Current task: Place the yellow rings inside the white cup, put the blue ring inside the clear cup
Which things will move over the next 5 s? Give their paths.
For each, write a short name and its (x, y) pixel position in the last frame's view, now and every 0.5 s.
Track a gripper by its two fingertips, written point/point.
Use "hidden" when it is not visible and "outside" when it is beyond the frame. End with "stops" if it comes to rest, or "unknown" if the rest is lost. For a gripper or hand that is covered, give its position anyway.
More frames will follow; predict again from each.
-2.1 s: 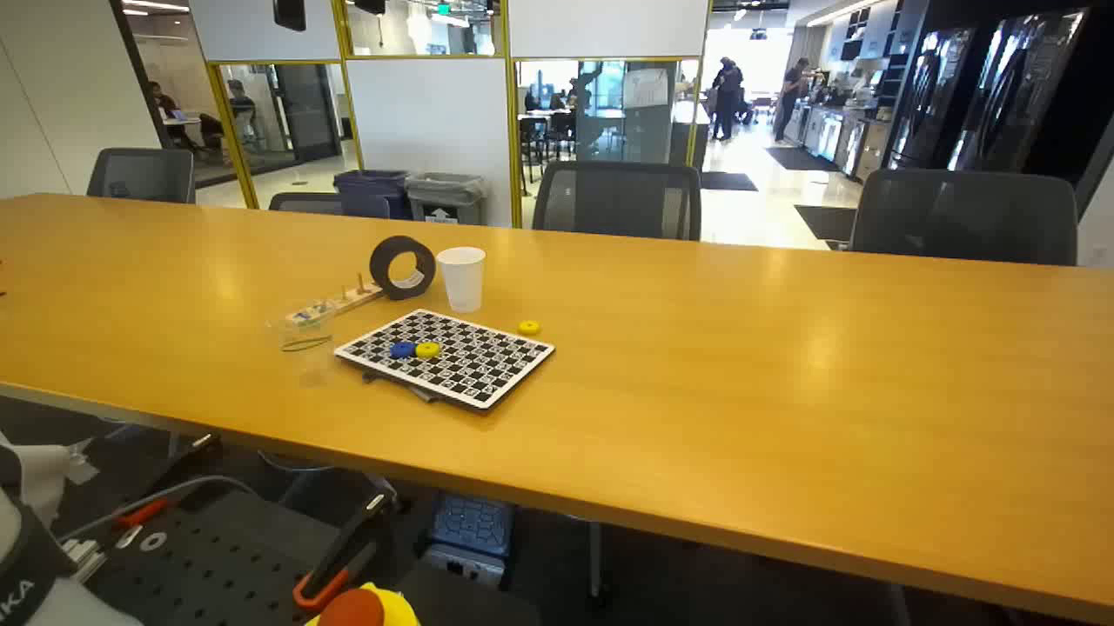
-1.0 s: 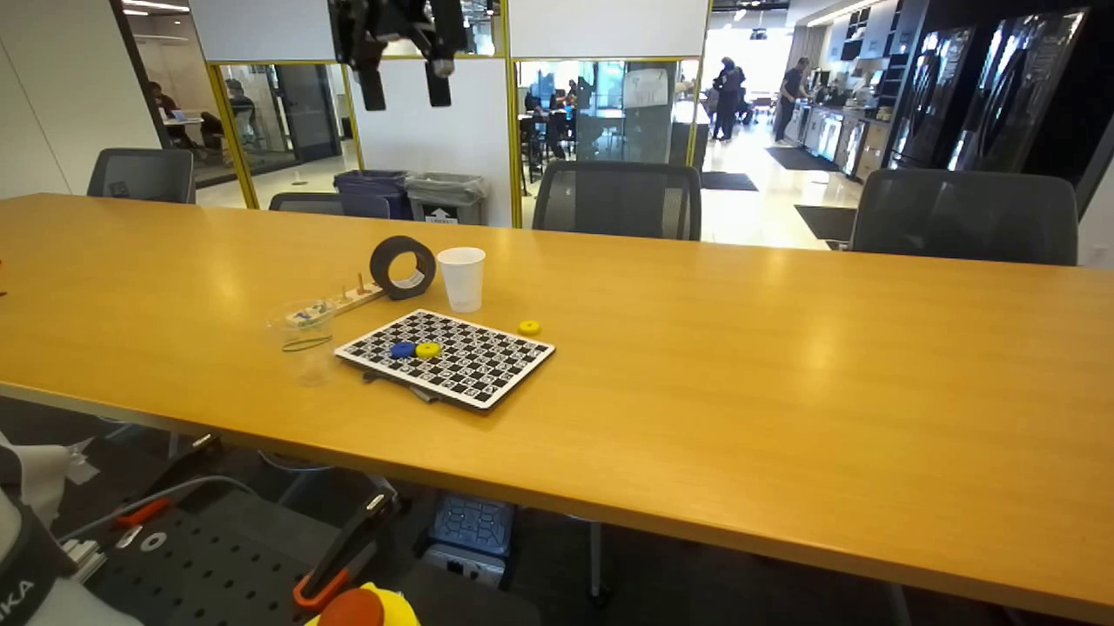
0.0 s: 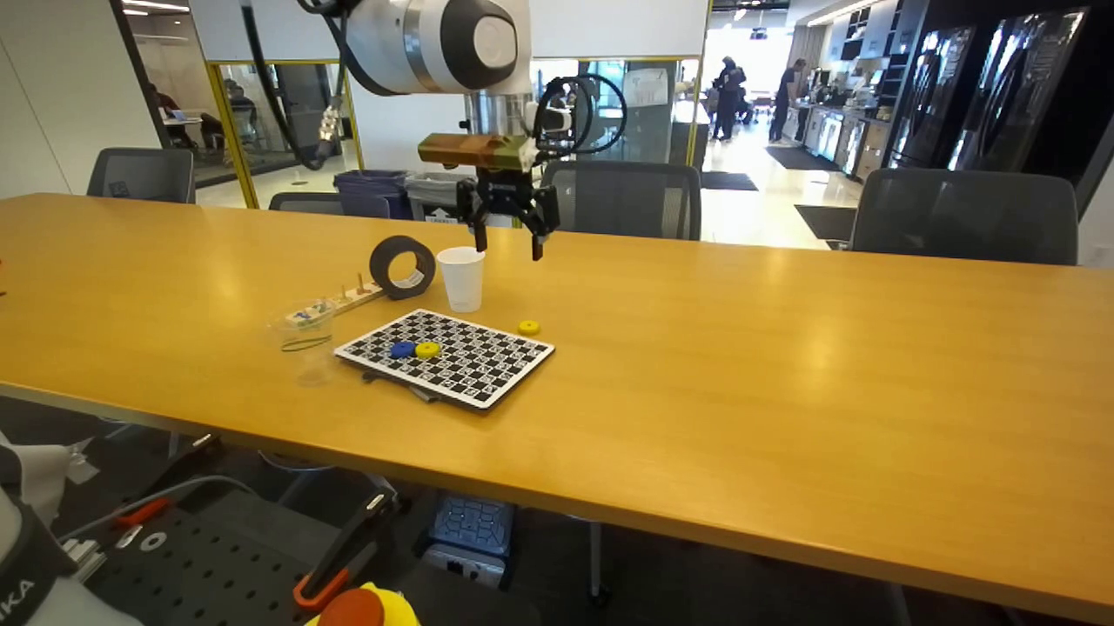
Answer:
yellow ring: (529, 327) (529, 327) (529, 327) (529, 327) (529, 327) (530, 327) (532, 327) (526, 318) (494, 274) (462, 230) (449, 241)
gripper: (537, 259)/(485, 253) (556, 282)/(506, 276) (558, 305)/(511, 298) (558, 315)/(512, 308) (552, 323)/(506, 315) (550, 327)/(505, 319) (546, 332)/(518, 327) (546, 327)/(526, 323) (533, 244)/(513, 241) (475, 220)/(456, 217) (463, 246)/(443, 242)

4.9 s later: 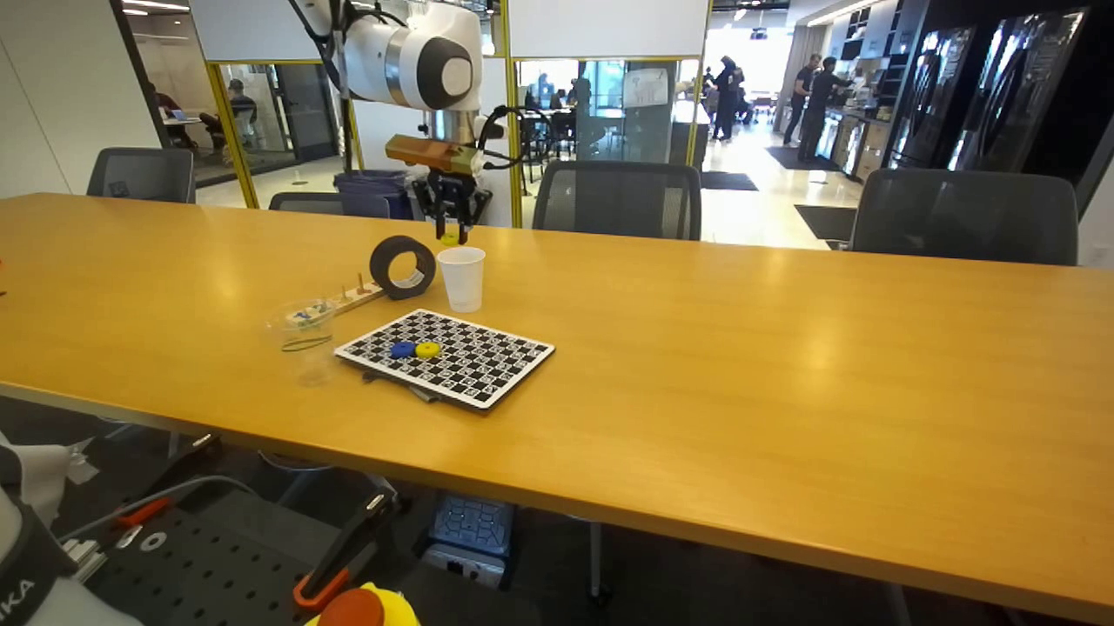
gripper: (463, 243)/(444, 239) (463, 252)/(444, 247) (477, 249)/(442, 242) (480, 247)/(437, 238) (442, 290)/(403, 275) (415, 328)/(394, 303) (414, 350)/(404, 323) (415, 360)/(407, 336) (406, 358)/(398, 334) (400, 360)/(392, 336) (398, 361)/(392, 344)

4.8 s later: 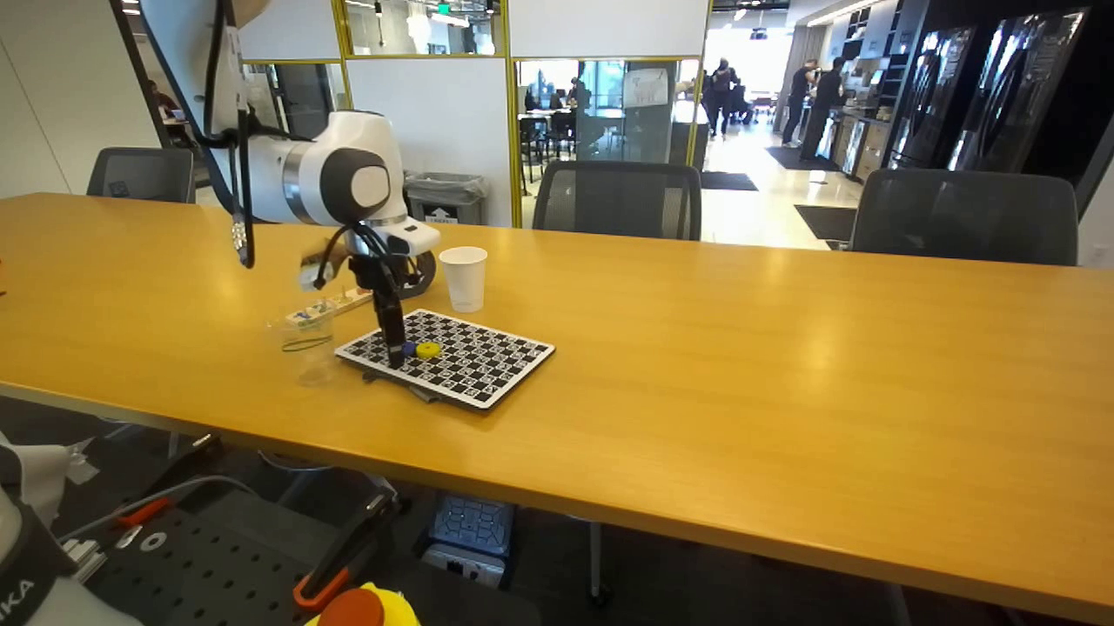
blue ring: (404, 349) (404, 347) (399, 334) (376, 308) (321, 290) (281, 293) (288, 301) (301, 307) (312, 357) (318, 371) (318, 372)
gripper: (397, 362)/(389, 339) (399, 356)/(395, 345) (399, 352)/(393, 341) (374, 316)/(364, 307) (319, 292)/(306, 285) (271, 302)/(257, 294) (287, 310)/(273, 301) (300, 314)/(286, 306) (318, 306)/(288, 288) (378, 294)/(348, 274) (426, 325)/(397, 306)

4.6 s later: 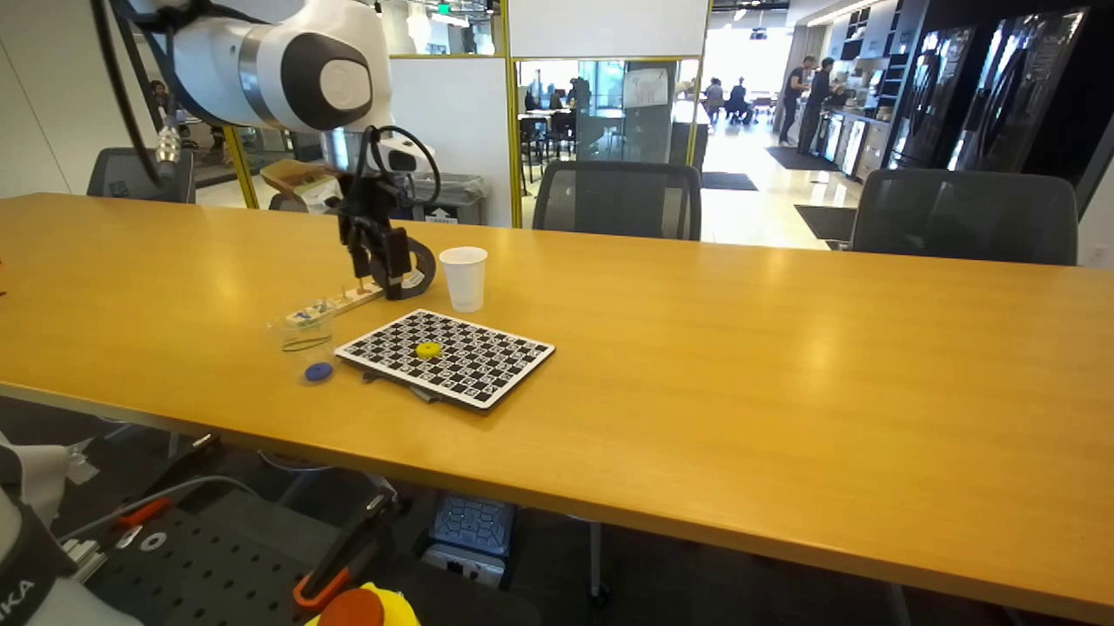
yellow ring: (428, 349) (428, 349) (428, 349) (428, 349) (428, 349) (428, 350) (433, 334) (444, 292) (447, 256) (451, 248) hidden
gripper: (393, 297)/(363, 277) (429, 331)/(400, 313) (430, 354)/(402, 335) (434, 354)/(407, 334) (440, 356)/(413, 334) (438, 358)/(416, 340) (434, 357)/(422, 347) (452, 313)/(438, 304) (458, 256)/(443, 250) (462, 249)/(447, 244) (468, 255)/(452, 249)

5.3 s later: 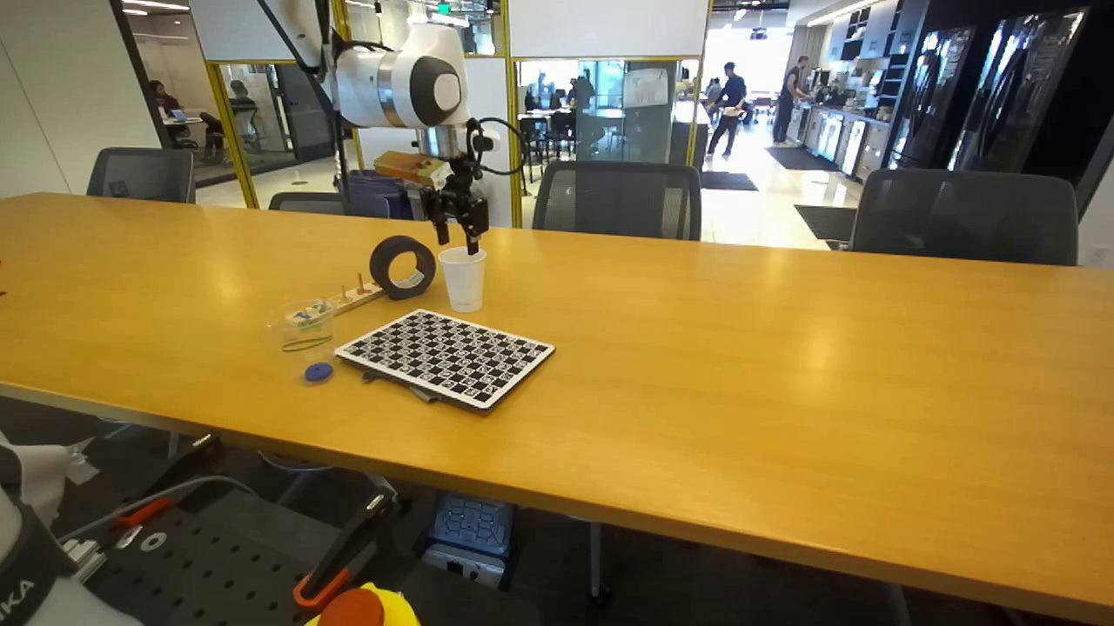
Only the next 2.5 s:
gripper: (474, 252)/(447, 244) (456, 220)/(409, 214) (390, 187)/(329, 184) (333, 140)/(263, 140) (260, 102)/(181, 102) (222, 97)/(140, 95)

